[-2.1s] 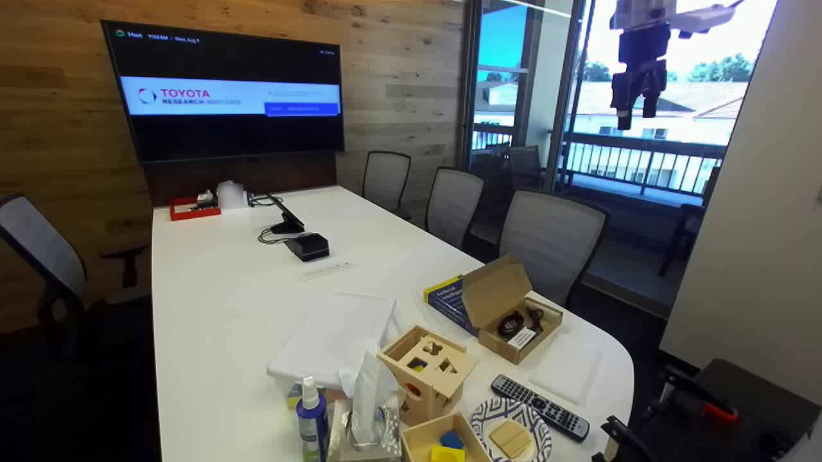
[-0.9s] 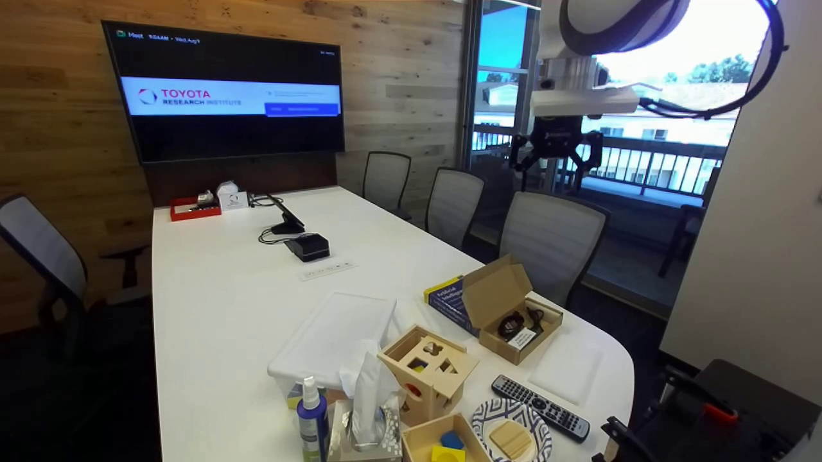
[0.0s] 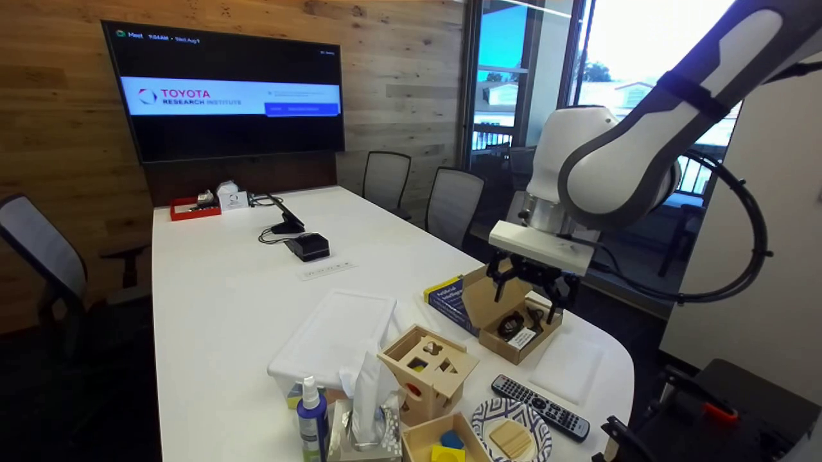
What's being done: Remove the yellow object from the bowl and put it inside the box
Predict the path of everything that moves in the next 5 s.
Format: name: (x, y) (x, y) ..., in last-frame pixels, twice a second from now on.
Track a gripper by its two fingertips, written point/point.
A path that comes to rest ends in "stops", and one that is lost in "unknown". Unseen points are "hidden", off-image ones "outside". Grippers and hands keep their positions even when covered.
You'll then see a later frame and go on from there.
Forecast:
pale yellow ridged block: (510, 439) (510, 439) (510, 439) (510, 439) (510, 439) (507, 435) (500, 426) stops
blue and white patterned paper bowl: (511, 435) (511, 435) (511, 435) (511, 435) (511, 435) (508, 432) (501, 425) stops
gripper: (546, 319)/(499, 299) (546, 370)/(500, 346) (541, 393)/(499, 369) (534, 415)/(496, 390) (535, 453)/(496, 424) (543, 448)/(507, 420) (537, 436)/(502, 408) (530, 420)/(495, 394) (523, 410)/(489, 385) (512, 415)/(478, 387) (511, 426)/(478, 397)

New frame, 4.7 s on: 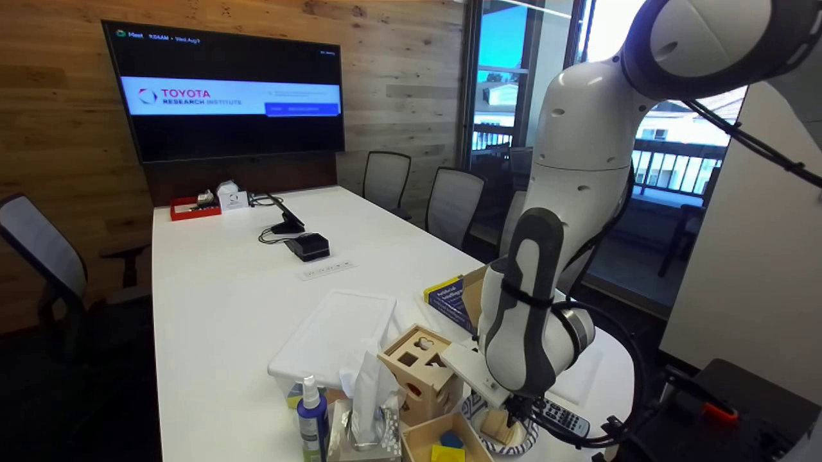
pale yellow ridged block: (498, 425) (498, 425) (497, 422) (495, 418) (493, 417) (492, 413) (494, 406) (493, 389) (479, 372) (465, 377) (455, 395)
gripper: (509, 420)/(476, 392) (516, 428)/(482, 400) (519, 425)/(484, 400) (513, 429)/(478, 403) (509, 429)/(481, 409) (508, 427)/(480, 408) (508, 418)/(481, 399) (510, 400)/(482, 382) (495, 377)/(464, 363) (480, 383)/(446, 371) (472, 400)/(436, 390)

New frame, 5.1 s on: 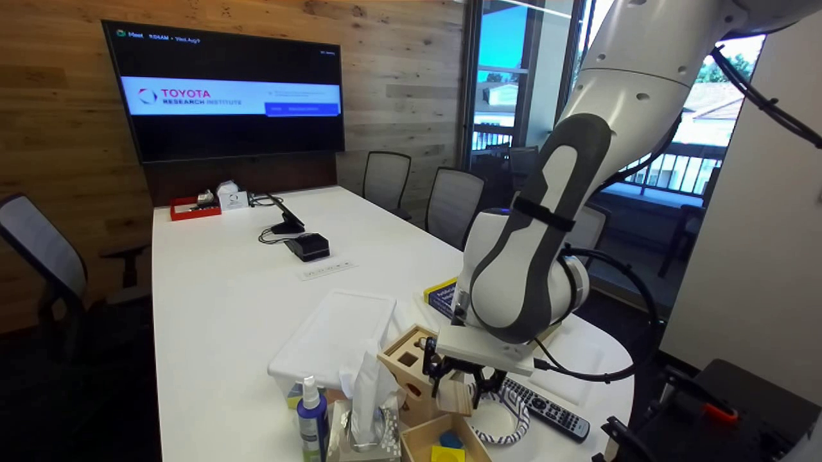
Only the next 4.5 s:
pale yellow ridged block: (453, 398) (456, 405) (455, 415) (458, 427) (460, 443) (463, 452) (465, 459) stops
gripper: (472, 402)/(436, 392) (473, 412)/(437, 404) (472, 416)/(436, 411) (474, 429)/(438, 427) (479, 441)/(443, 443) (481, 437)/(436, 440) (475, 412)/(432, 412) (489, 377)/(446, 375) (510, 316)/(467, 316) unknown

